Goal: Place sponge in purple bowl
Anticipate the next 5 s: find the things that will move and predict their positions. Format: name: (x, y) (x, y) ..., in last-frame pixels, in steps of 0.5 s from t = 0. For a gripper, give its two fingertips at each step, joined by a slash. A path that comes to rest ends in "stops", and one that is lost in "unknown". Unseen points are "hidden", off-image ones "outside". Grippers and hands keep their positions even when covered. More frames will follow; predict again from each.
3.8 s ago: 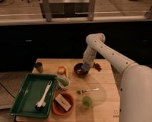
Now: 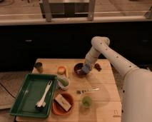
blue sponge: (86, 68) (87, 69) (87, 69) (86, 68) (84, 68) (82, 68) (81, 67) (80, 67) (82, 70) stops
robot's right gripper: (86, 70)/(84, 69) (86, 70)/(85, 69) (86, 70)/(85, 69) (84, 69)/(84, 68) (83, 68)/(82, 68) (81, 68)/(80, 68) (84, 70)/(75, 66) (86, 71)/(73, 65) stops

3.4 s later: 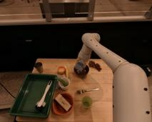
blue sponge: (80, 66) (82, 70) stops

